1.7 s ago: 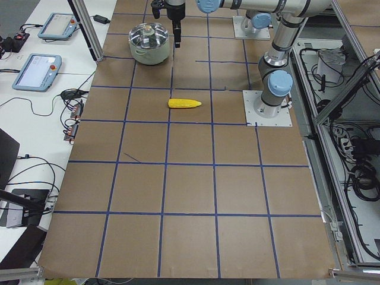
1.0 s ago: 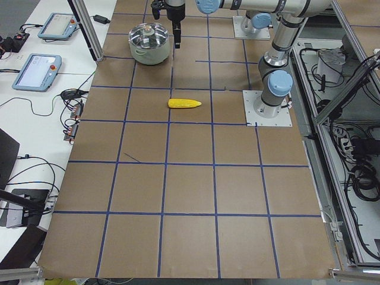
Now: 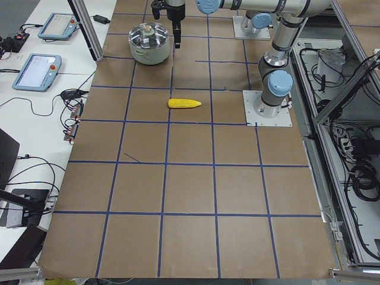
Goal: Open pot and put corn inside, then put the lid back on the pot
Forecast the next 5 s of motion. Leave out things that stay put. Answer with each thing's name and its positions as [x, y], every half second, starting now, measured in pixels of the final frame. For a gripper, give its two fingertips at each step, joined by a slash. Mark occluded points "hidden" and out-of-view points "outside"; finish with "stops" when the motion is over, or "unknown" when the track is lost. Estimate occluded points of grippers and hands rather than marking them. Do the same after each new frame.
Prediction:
robot's left gripper: [178, 49]/[177, 37] [177, 49]/[176, 37] [177, 49]/[176, 37] [177, 49]/[176, 37] [177, 50]/[176, 37] [177, 50]/[176, 37] [177, 50]/[176, 38] [177, 50]/[176, 38] [178, 50]/[177, 38] [182, 58]/[181, 46] [177, 82]/[178, 70]
robot's right gripper: outside [172, 1]/outside [154, 20]/[152, 11] [148, 30]/[147, 22] [148, 32]/[147, 24] [147, 34]/[146, 26] [148, 34]/[147, 29] [147, 30]/[146, 25] [150, 6]/[149, 1] outside outside

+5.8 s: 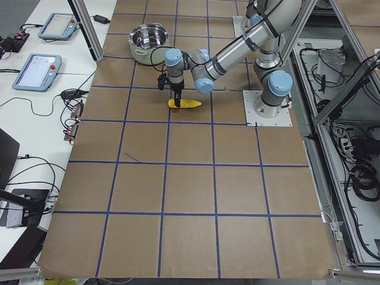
yellow corn cob: [184, 103] [183, 102] [177, 93] [161, 65] [151, 44] [147, 35] [147, 38] [146, 41] [146, 43] stops
robot's left gripper: [179, 106]/[180, 94] [180, 109]/[180, 100] [175, 99]/[175, 95] [156, 70]/[157, 67] [146, 42]/[147, 38] [143, 38]/[144, 35] [142, 42]/[144, 35] [141, 42]/[144, 31] [147, 42]/[150, 30] [168, 44]/[170, 32] [174, 45]/[175, 34]
robot's right gripper: outside outside outside outside outside outside outside outside outside [160, 16]/[159, 11] [149, 29]/[148, 24]

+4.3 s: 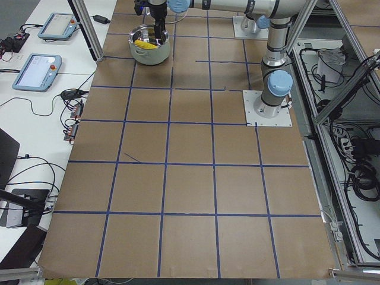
robot's left gripper: [162, 43]/[164, 31] [173, 45]/[175, 33] [174, 47]/[176, 36] [174, 48]/[176, 37] stops
robot's right gripper: [165, 9]/[165, 4] [152, 26]/[151, 21] [145, 31]/[144, 26] [144, 32]/[144, 27] [146, 33]/[145, 28] [146, 34]/[146, 29] [147, 34]/[146, 29] [148, 33]/[147, 28] [148, 34]/[148, 29] [148, 34]/[148, 28] [145, 19]/[146, 10]

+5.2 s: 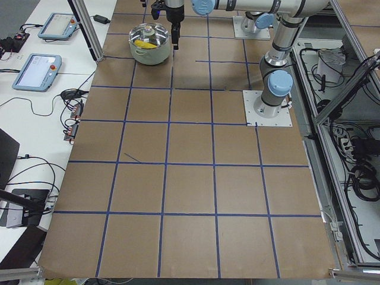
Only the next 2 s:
robot's right gripper: [146, 7]/outside outside outside stops

